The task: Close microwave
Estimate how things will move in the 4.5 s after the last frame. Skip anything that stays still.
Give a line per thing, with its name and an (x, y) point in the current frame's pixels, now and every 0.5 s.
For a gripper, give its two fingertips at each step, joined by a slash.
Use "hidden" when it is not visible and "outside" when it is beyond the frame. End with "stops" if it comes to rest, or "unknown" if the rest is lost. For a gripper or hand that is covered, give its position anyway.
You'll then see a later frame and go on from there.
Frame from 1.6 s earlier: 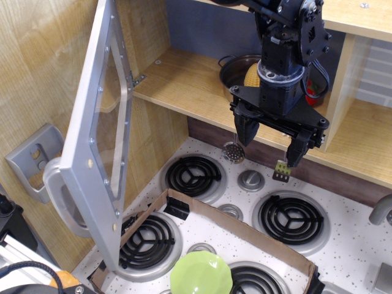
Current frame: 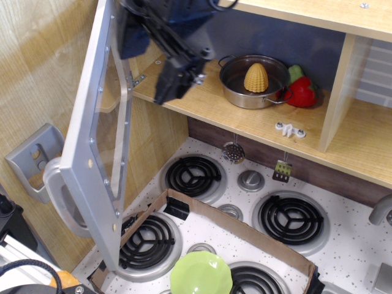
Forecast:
gray microwave door: (99, 130) (99, 130) (99, 130) (104, 130) (134, 128) (174, 122) (206, 105) (219, 91) (226, 78) (229, 73)
black robot gripper: (125, 58)/(159, 103) (74, 48)/(101, 96) (12, 48)/(38, 97) (20, 82)/(45, 129) (58, 96)/(87, 138) (110, 90)/(147, 125) (160, 72)/(202, 104) (193, 76)/(231, 104) (213, 69)/(248, 93) (222, 67)/(256, 91)

